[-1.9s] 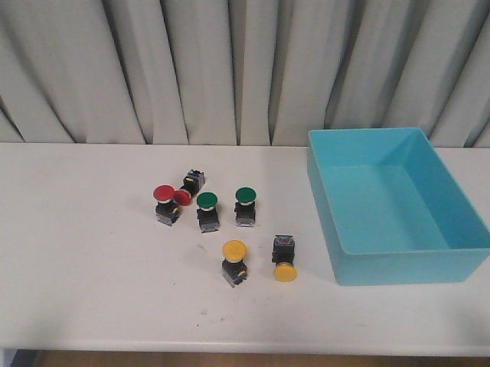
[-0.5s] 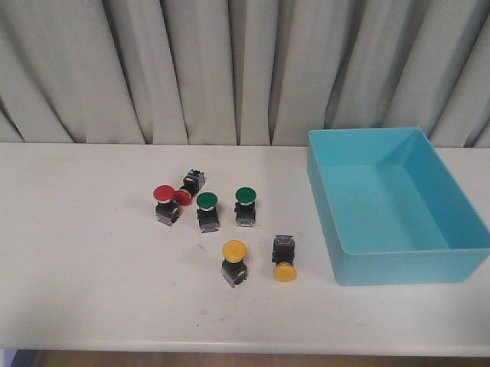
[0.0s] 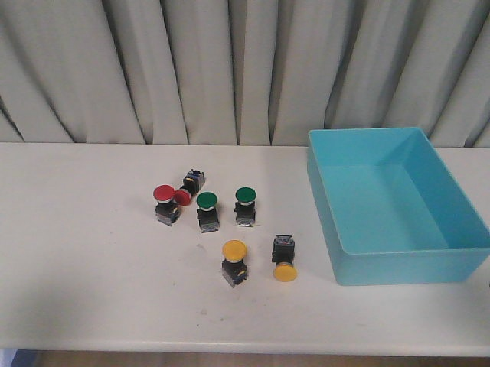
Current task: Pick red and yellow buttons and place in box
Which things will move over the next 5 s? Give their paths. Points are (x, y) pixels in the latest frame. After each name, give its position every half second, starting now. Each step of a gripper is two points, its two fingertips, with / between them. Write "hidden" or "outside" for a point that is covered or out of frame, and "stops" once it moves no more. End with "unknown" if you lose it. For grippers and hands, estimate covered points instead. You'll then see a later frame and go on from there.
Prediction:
red push button: (166, 205) (166, 205) (166, 205) (166, 205) (166, 205) hidden (166, 205) (166, 205) (165, 202) (163, 199) (144, 186)
robot's left gripper: outside outside outside outside (94, 234)/(121, 270) (170, 227)/(193, 257) (139, 192)/(165, 209) (145, 179)/(169, 194) (158, 194)/(180, 209) (164, 198)/(177, 206) (146, 161)/(163, 169)
robot's right gripper: outside outside (481, 278)/outside stops

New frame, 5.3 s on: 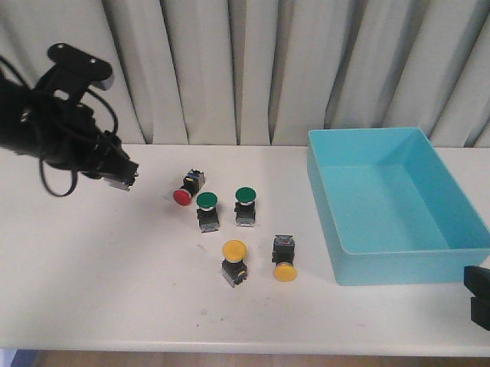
red push button: (114, 166) (78, 224) (160, 261) (203, 280) (210, 282) (210, 281) (210, 281) (293, 241) (405, 201) (421, 205) (404, 219)
robot's left gripper: (105, 150)/(125, 160) (55, 210)/(78, 224) (154, 238)/(160, 268) (201, 252)/(198, 291) (204, 257)/(200, 297) (205, 257)/(200, 297) (205, 254)/(200, 299) (194, 239)/(192, 300) (171, 233)/(175, 285) stops
robot's right gripper: (481, 278)/outside (481, 278)/outside (436, 285)/(471, 271) (320, 315)/(329, 274) (224, 321)/(226, 269) (217, 310)/(221, 269) (218, 309)/(220, 273) (271, 293)/(277, 263) (432, 219)/(458, 216) (411, 220)/(432, 219) (399, 242)/(418, 240)

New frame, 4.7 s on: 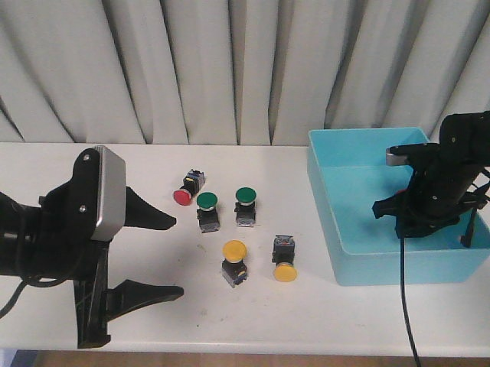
red push button: (406, 213) (403, 224) (400, 235) stops
robot's left gripper: (170, 233)/(174, 286) (170, 231)/(174, 284) (170, 231)/(174, 284) (170, 233)/(174, 286) (171, 233)/(174, 286) (166, 232)/(173, 282) (117, 230)/(139, 264) (176, 225)/(199, 255) (219, 228)/(242, 252) (230, 253)/(251, 276) (235, 250)/(252, 268)
robot's right gripper: (402, 232)/(422, 230) (399, 244)/(418, 241) (397, 243)/(421, 240) (398, 174)/(427, 171) (441, 237)/(477, 226) (478, 320)/outside (478, 318)/outside (477, 312)/outside (477, 310)/outside stops

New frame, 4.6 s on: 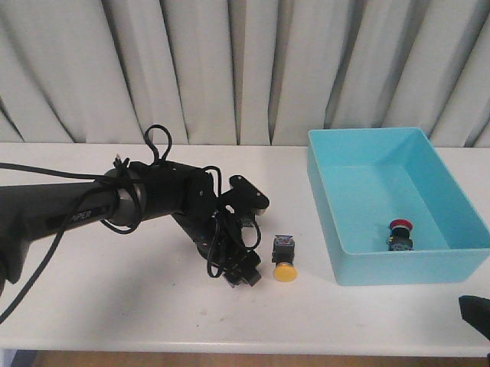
yellow push button: (234, 263) (233, 261) (231, 259) (223, 228) hidden (180, 261) (242, 284) (255, 275) (256, 277) (256, 279) (267, 280)
robot's left gripper: (230, 254)/(252, 277) (236, 251)/(251, 267) (237, 252)/(250, 266) (233, 217)/(246, 232) (171, 230)/(185, 250) (176, 242)/(190, 264) (249, 264)/(254, 301) (264, 252)/(269, 291) (266, 258)/(270, 298) (266, 258)/(270, 299) (265, 256)/(270, 303)
robot's right gripper: (477, 308)/outside (477, 308)/outside (477, 308)/outside (477, 308)/outside (477, 310)/outside (465, 318)/outside (386, 330)/(406, 299) (305, 325)/(313, 275) (275, 307)/(277, 252) (273, 311)/(272, 266) (273, 309)/(272, 270)

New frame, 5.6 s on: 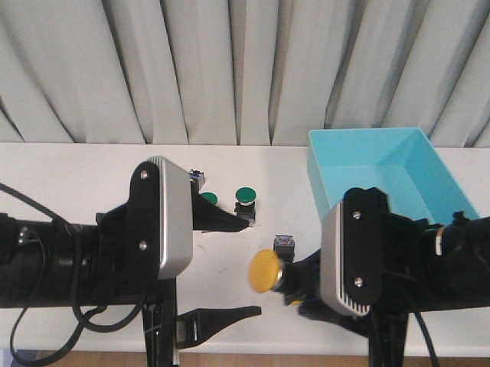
yellow push button: (289, 279) (367, 214) (380, 188) (367, 201) (367, 213) stops
robot's left gripper: (245, 235)/(254, 300) (202, 264)/(213, 320) (202, 264)/(213, 319) (202, 264)/(213, 320) (202, 266)/(213, 321) (202, 266)/(213, 321) (202, 266)/(213, 321) (202, 267)/(213, 323) (202, 273)/(211, 318) (206, 295)/(207, 295) (207, 295)/(207, 295)
robot's right gripper: (306, 306)/(307, 271) (396, 223)/(421, 212) (380, 201)/(400, 200) (358, 218)/(376, 217) (361, 222)/(381, 221) (369, 189)/(392, 187) (414, 168)/(442, 162) outside outside outside outside

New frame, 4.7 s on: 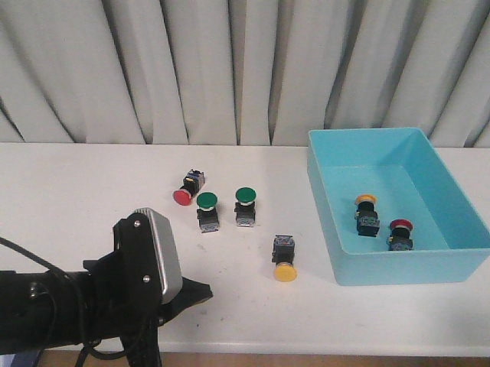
robot's left gripper: (207, 295)/(207, 295) (207, 295)/(207, 295) (178, 291)/(178, 291) (63, 232)/(63, 232) outside outside stops

